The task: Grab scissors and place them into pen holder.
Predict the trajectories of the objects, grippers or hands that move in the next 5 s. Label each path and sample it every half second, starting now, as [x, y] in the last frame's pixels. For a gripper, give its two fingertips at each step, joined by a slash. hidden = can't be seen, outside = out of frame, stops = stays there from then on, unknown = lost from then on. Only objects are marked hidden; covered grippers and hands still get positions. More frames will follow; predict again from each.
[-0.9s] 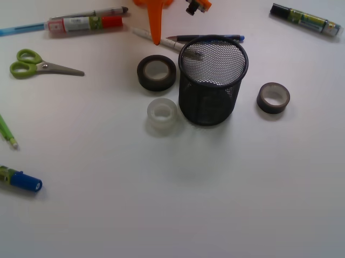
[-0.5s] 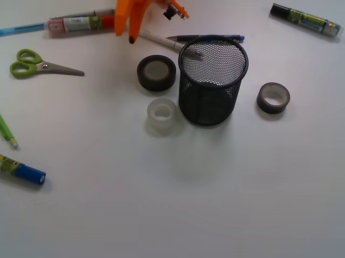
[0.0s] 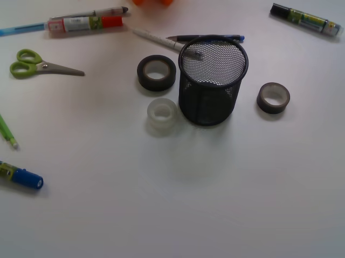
green-handled scissors: [40, 66] [40, 66] [40, 66] [40, 66] [40, 66] [39, 66] [39, 66] [34, 51] [31, 5] hidden [208, 12]
orange gripper: outside [0, 26]/[17, 19] [7, 39]/[22, 30] [15, 53]/[28, 40] [22, 66]/[34, 51] [23, 69]/[31, 54] [25, 71]/[27, 56] [21, 69]/[22, 54] outside outside [192, 10]/[217, 5]

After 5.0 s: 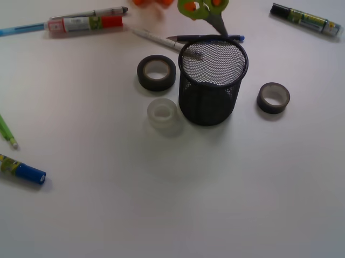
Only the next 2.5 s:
green-handled scissors: [208, 12] [203, 43] [217, 91] stops
orange gripper: [192, 10]/[217, 5] [186, 51]/[211, 37] [175, 0]/[201, 25] outside outside [150, 34]/[150, 31]

